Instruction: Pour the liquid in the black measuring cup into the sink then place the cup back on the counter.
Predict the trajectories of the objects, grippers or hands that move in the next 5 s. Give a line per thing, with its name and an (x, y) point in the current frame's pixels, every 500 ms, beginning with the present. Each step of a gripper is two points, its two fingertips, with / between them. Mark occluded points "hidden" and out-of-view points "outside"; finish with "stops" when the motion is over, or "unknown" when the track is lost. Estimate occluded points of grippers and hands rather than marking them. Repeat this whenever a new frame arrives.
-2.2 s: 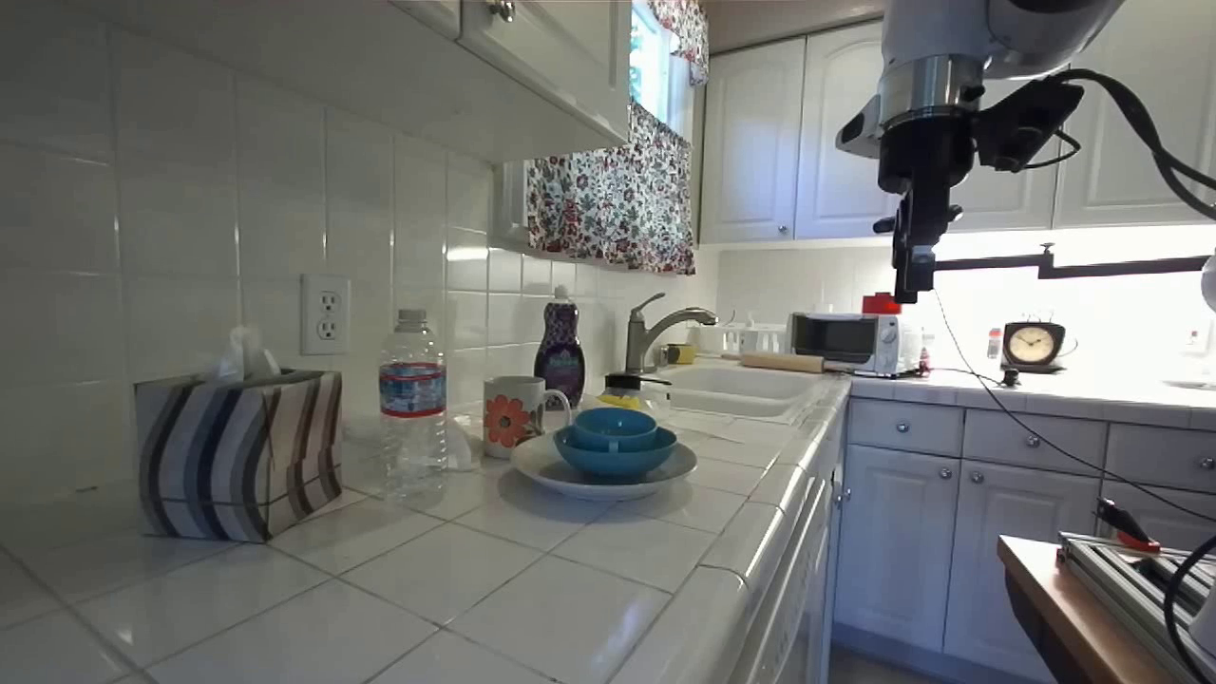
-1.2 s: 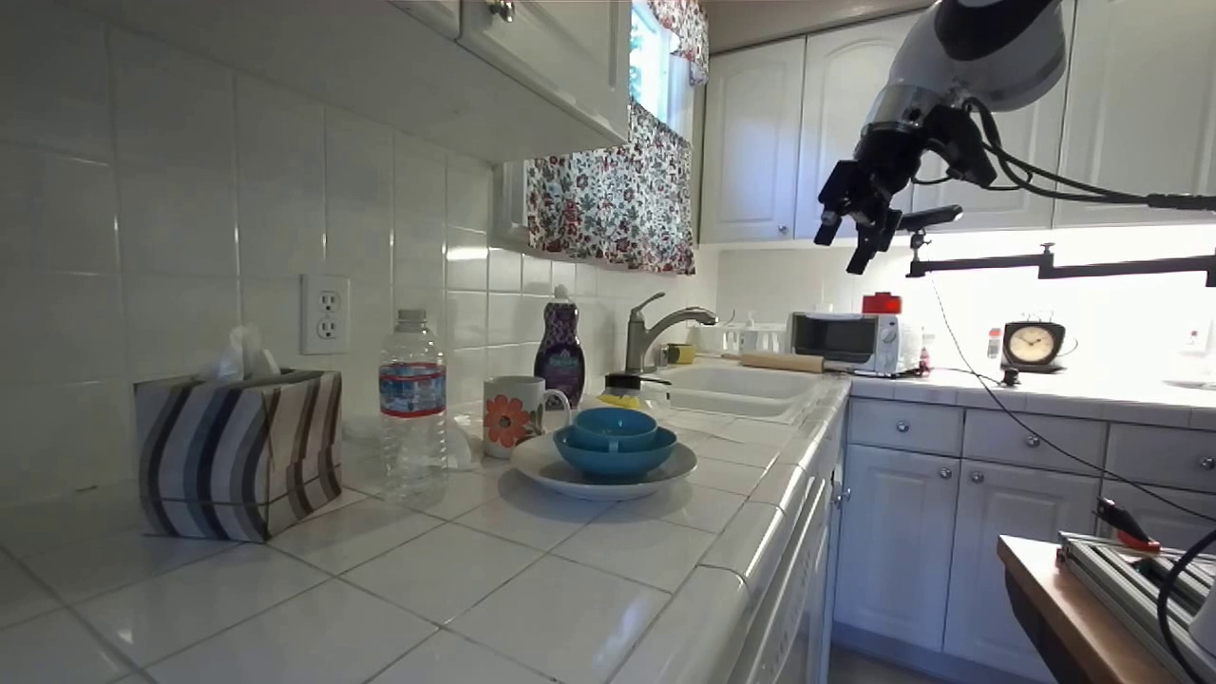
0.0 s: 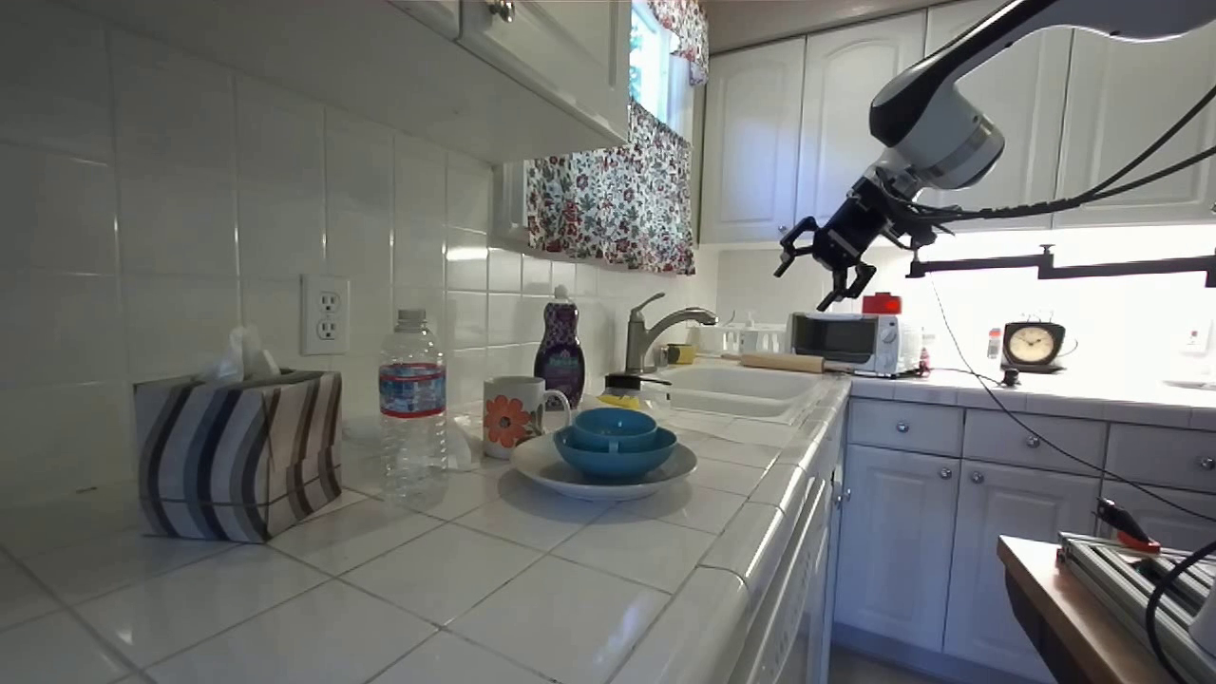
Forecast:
gripper: (818, 311)/(778, 280) (798, 315)/(762, 284) (751, 330)/(720, 298) (741, 376)/(709, 347) (742, 383)/(709, 355) (734, 382)/(702, 353) (717, 383)/(685, 354) (690, 388)/(659, 358) (678, 385)/(647, 354) (688, 390)/(658, 359) (694, 391)/(665, 360)

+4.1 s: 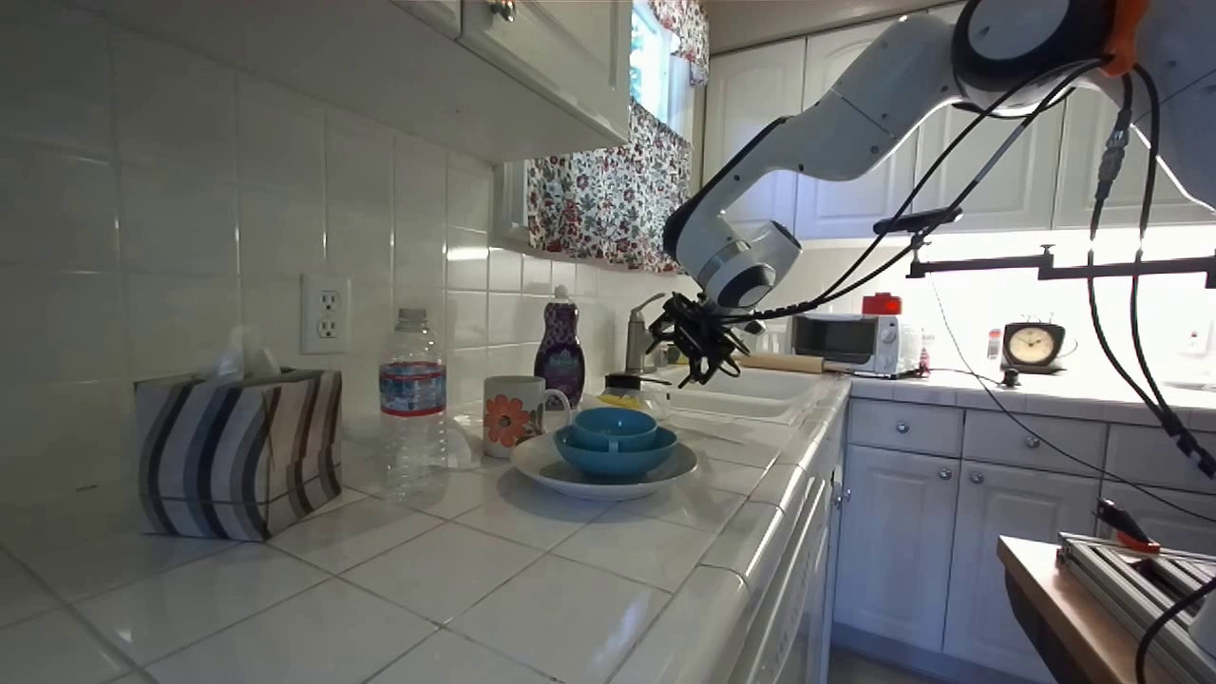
black measuring cup: (629, 384) (629, 384) (629, 384) (629, 384) (629, 384) (629, 384) (629, 384) (625, 384) (623, 382) (627, 373) (645, 362)
gripper: (679, 386)/(649, 355) (689, 390)/(660, 359) (695, 392)/(666, 361) (689, 376)/(664, 343) (683, 385)/(660, 350) (677, 397)/(654, 362) (672, 395)/(650, 362) (660, 388)/(647, 369) (651, 375)/(648, 371) (649, 358)/(647, 355) (663, 337)/(661, 334)

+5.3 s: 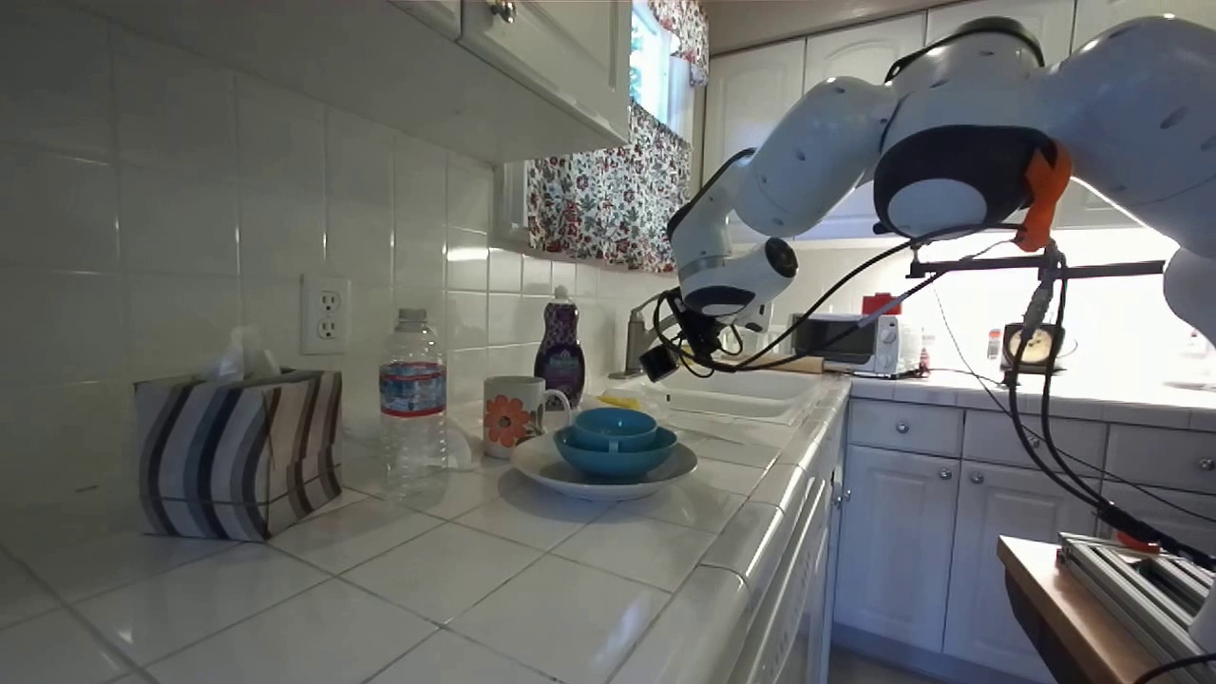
black measuring cup: (661, 359) (697, 388) (720, 389) (749, 367) (761, 351) (766, 350) (769, 350) (768, 351) (751, 353) (729, 357) (712, 354)
gripper: (681, 337)/(679, 334) (717, 365)/(715, 361) (735, 362)/(732, 359) (755, 330)/(751, 329) (752, 316)/(748, 316) (754, 318)/(750, 319) (755, 318)/(751, 319) (758, 317)/(754, 317) (749, 319)/(745, 319) (738, 324)/(734, 321) (731, 326)/(728, 323)

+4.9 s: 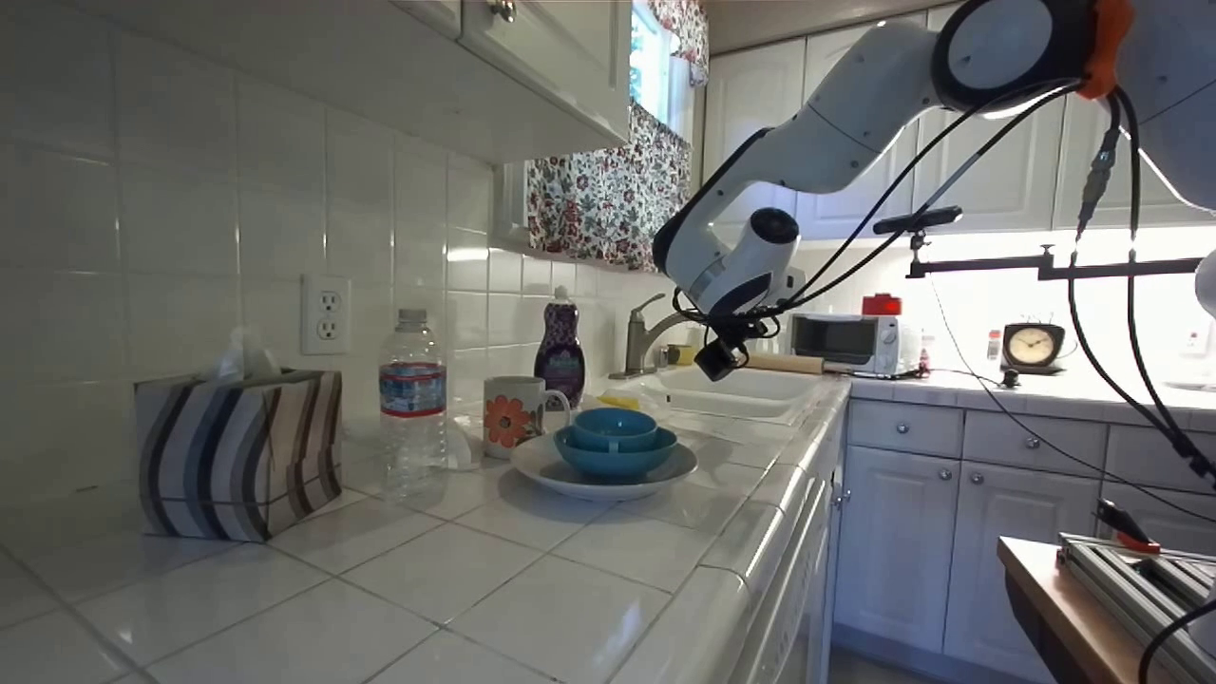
black measuring cup: (716, 357) (686, 330) (684, 329) (674, 337) (655, 351) (641, 359) (638, 359) hidden hidden hidden hidden
gripper: (733, 328)/(730, 325) (710, 309)/(708, 306) (707, 307)/(705, 303) (700, 308)/(699, 305) (686, 312)/(684, 309) (678, 308)/(677, 304) (676, 311)/(675, 307) (688, 307)/(687, 303) (679, 307)/(678, 302) (632, 310)/(631, 306) (622, 306)/(620, 302)

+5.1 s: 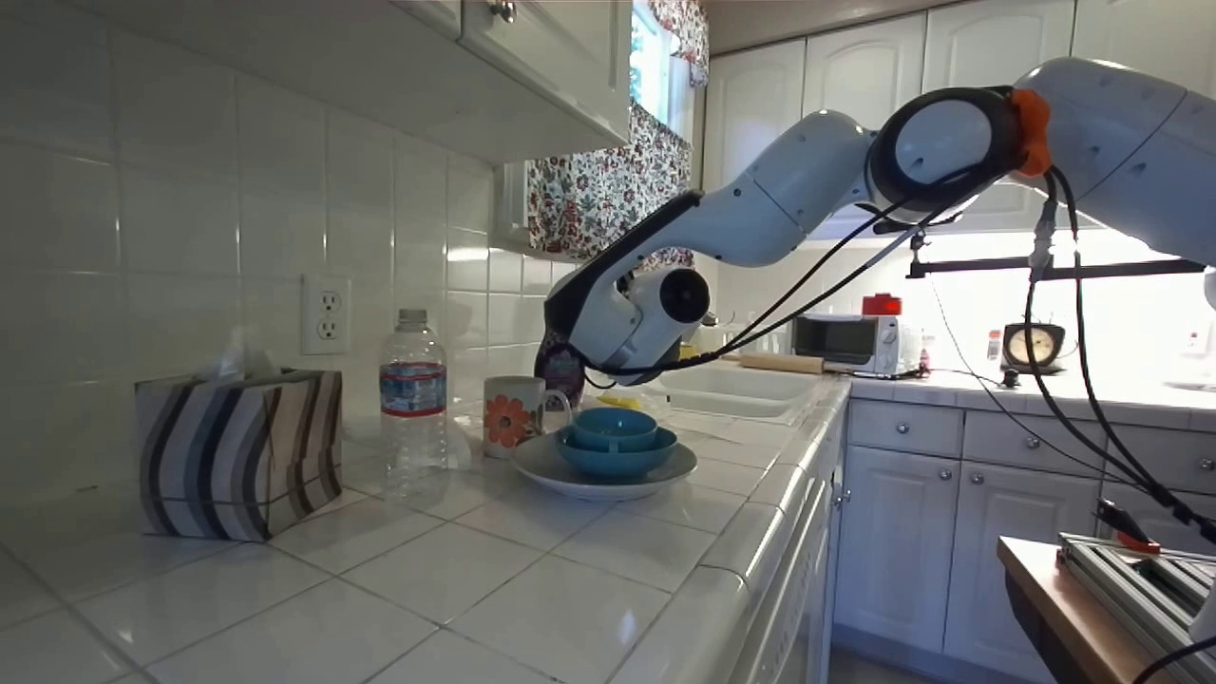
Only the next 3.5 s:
gripper: (621, 307)/(620, 302) (619, 314)/(618, 309) (626, 333)/(624, 329) (647, 347)/(645, 342) (664, 347)/(661, 338) (663, 352)/(653, 319) (668, 331)/(653, 287) (671, 329)/(655, 285)

